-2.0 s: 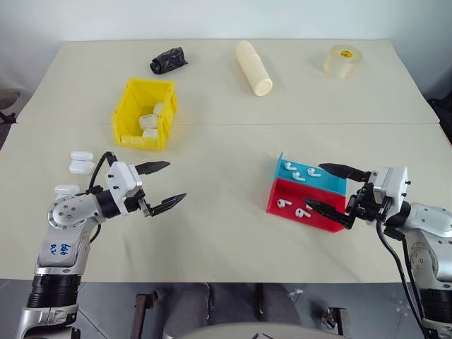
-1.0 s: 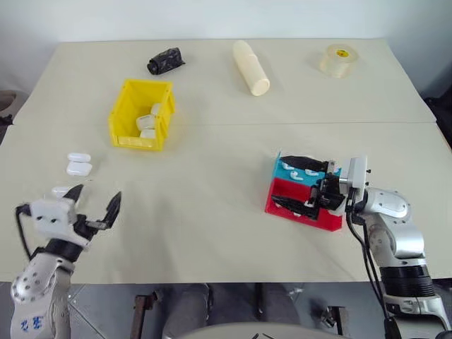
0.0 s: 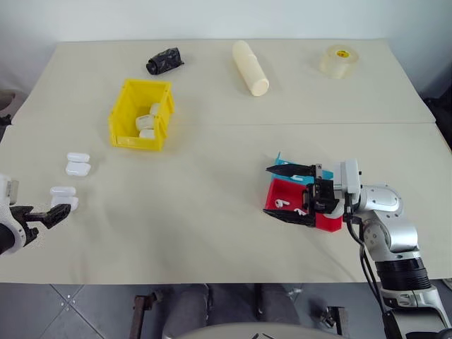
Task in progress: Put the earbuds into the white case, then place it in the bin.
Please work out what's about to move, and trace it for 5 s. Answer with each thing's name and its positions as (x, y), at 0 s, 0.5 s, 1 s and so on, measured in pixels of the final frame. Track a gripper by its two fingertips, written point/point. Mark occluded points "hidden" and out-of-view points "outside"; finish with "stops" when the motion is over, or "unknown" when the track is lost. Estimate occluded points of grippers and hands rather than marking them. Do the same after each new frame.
white earbud charging case: (64, 198) (58, 201) (58, 201) (105, 192) (161, 179) (239, 190) (258, 203) stops
white earbud: hidden hidden hidden hidden (308, 205) (312, 206) (311, 205) (317, 208) hidden hidden hidden
left gripper: (32, 208)/(71, 206) (54, 206)/(78, 207) (56, 203)/(81, 206) (100, 188)/(122, 199) (155, 169)/(176, 191) (238, 175)/(250, 207) (264, 186)/(268, 220) stops
right gripper: (266, 169)/(263, 210) (265, 167)/(261, 208) (265, 168)/(260, 209) (276, 169)/(270, 209) (290, 169)/(282, 208) (343, 180)/(327, 216) (352, 191)/(338, 227) (324, 198)/(304, 226) (314, 205)/(298, 223) (309, 207)/(297, 223) (299, 202)/(295, 211)

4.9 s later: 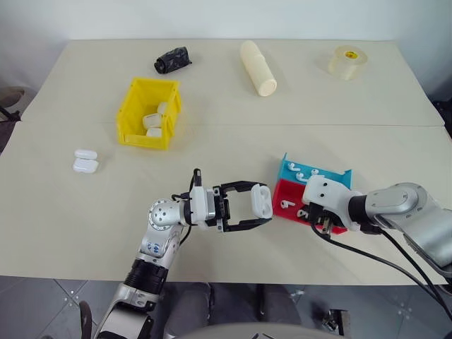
white earbud charging case: (261, 201) (254, 200) (259, 188) (262, 182) (265, 179) (266, 179) (261, 180) (260, 183) stops
white earbud: (304, 214) (283, 182) (263, 173) (269, 168) (272, 169) (274, 171) (272, 164) (271, 162) (268, 165) (266, 170) (262, 172)
left gripper: (267, 185)/(272, 218) (260, 184)/(264, 218) (261, 172)/(269, 207) (263, 167)/(273, 202) (266, 165)/(275, 200) (267, 166)/(277, 200) (262, 165)/(271, 201) (261, 167)/(270, 205) (261, 169)/(269, 206) stops
right gripper: (304, 208)/(299, 218) (282, 175)/(277, 186) (263, 165)/(256, 176) (271, 160)/(262, 169) (275, 162)/(265, 172) (277, 163)/(267, 175) (275, 155)/(265, 167) (272, 153)/(264, 165) (270, 156)/(261, 168) (267, 161)/(259, 173) (264, 162)/(255, 176)

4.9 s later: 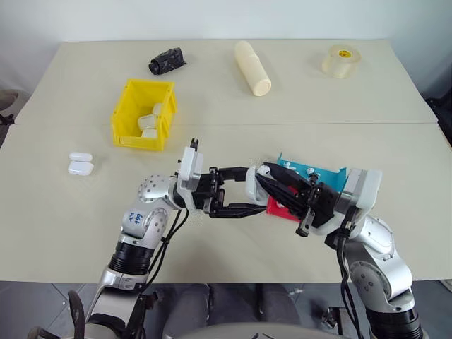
white earbud charging case: (258, 186) (258, 186) (257, 183) (252, 186) (251, 196) (253, 202) (251, 200) (250, 200) (249, 204) (249, 207) (250, 208)
white earbud: (263, 172) (261, 174) (259, 175) (255, 178) (255, 187) (257, 192) (254, 190) (256, 187) (286, 200) (299, 213) (296, 214)
left gripper: (259, 171)/(267, 208) (259, 172)/(267, 208) (260, 169)/(268, 205) (256, 171)/(262, 207) (255, 180)/(259, 216) (257, 187)/(260, 221) (255, 186)/(258, 219) (254, 185)/(257, 219) (253, 189)/(255, 222) (254, 192)/(256, 226) (256, 193)/(257, 227)
right gripper: (263, 163)/(256, 174) (267, 159)/(254, 181) (281, 156)/(262, 188) (302, 160)/(281, 194) (287, 169)/(271, 199) (262, 180)/(254, 200) (255, 186)/(252, 196) (258, 185)/(256, 193) (291, 196)/(289, 204) (303, 209)/(302, 215) (300, 209)/(296, 221)

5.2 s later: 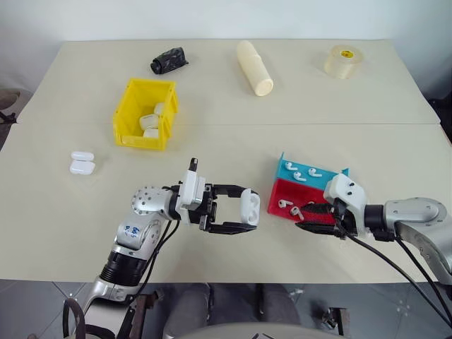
white earbud charging case: (250, 208) (250, 208) (249, 206) (249, 206) (249, 206) (249, 206) (248, 206) (248, 207) (246, 205) (245, 195) (248, 183)
white earbud: (314, 206) (314, 205) (315, 204) (315, 204) (311, 206) (310, 206) (308, 207) (304, 205) (303, 181) (283, 154) (261, 158)
left gripper: (256, 193)/(257, 227) (255, 193)/(257, 227) (255, 192)/(256, 226) (254, 192)/(256, 226) (254, 192)/(256, 226) (254, 192)/(256, 226) (254, 192)/(256, 226) (254, 193)/(255, 227) (251, 190)/(253, 224) (250, 181)/(255, 216) (250, 168)/(258, 205)
right gripper: (301, 208)/(295, 224) (315, 199)/(303, 224) (321, 196)/(304, 220) (320, 199)/(295, 216) (314, 203)/(298, 213) (314, 202)/(300, 210) (311, 202)/(300, 210) (307, 200)/(298, 207) (305, 176)/(297, 185) (283, 147)/(277, 159) (260, 149)/(253, 161)

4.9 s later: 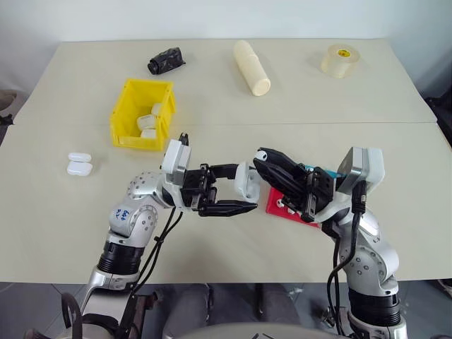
white earbud charging case: (247, 183) (249, 183) (250, 182) (252, 182) (254, 181) (250, 181) (246, 185) (248, 189) (251, 191) stops
white earbud: (261, 157) (260, 162) (260, 167) (262, 171) (270, 174) (266, 170) (257, 177) (255, 181) stops
left gripper: (249, 168)/(258, 206) (251, 168)/(259, 205) (253, 169)/(261, 204) (254, 169)/(262, 204) (256, 168)/(264, 203) (253, 167)/(261, 203) (249, 171)/(256, 207) (253, 174)/(257, 211) stops
right gripper: (260, 148)/(253, 160) (260, 153)/(253, 166) (260, 158)/(253, 171) (263, 162)/(256, 175) (273, 165)/(266, 178) (268, 162)/(261, 174) (256, 169)/(251, 182) (280, 161)/(270, 194) (336, 174)/(321, 209) (348, 167)/(332, 195) (323, 154)/(312, 178)

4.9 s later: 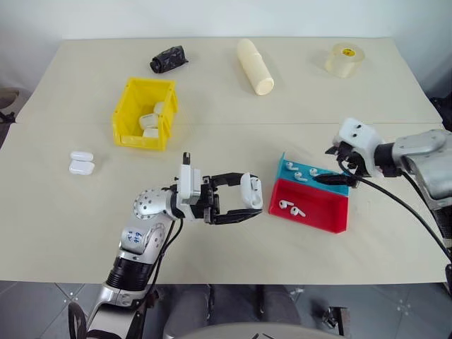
white earbud charging case: (251, 191) (252, 191) (253, 191) (251, 184) (252, 175) (256, 171) (258, 171) (258, 162) (247, 187) (240, 193) (234, 194)
white earbud: (255, 184) (256, 183) (256, 183) (255, 176) (255, 168) (259, 164) (261, 164) (261, 155) (251, 181) hidden hidden
white earbud: (316, 173) (314, 172) (312, 171) (300, 161) (283, 155) (269, 163) (264, 171) (263, 169) (250, 192) hidden hidden
left gripper: (255, 177)/(262, 210) (256, 176)/(263, 210) (256, 176)/(264, 210) (254, 170)/(263, 202) (254, 161)/(263, 193) (258, 158)/(267, 190) (261, 159)/(270, 189) (259, 150)/(270, 180) (251, 174)/(253, 202) (244, 180)/(245, 207) (237, 181)/(240, 209)
right gripper: (325, 153)/(313, 178) (318, 158)/(311, 176) (311, 164)/(308, 174) (299, 155)/(296, 164) (282, 149)/(278, 159) (268, 158)/(264, 166) (264, 165)/(258, 174) (268, 172)/(253, 196) (265, 182)/(261, 190) (271, 183)/(268, 191) (279, 182)/(275, 193)

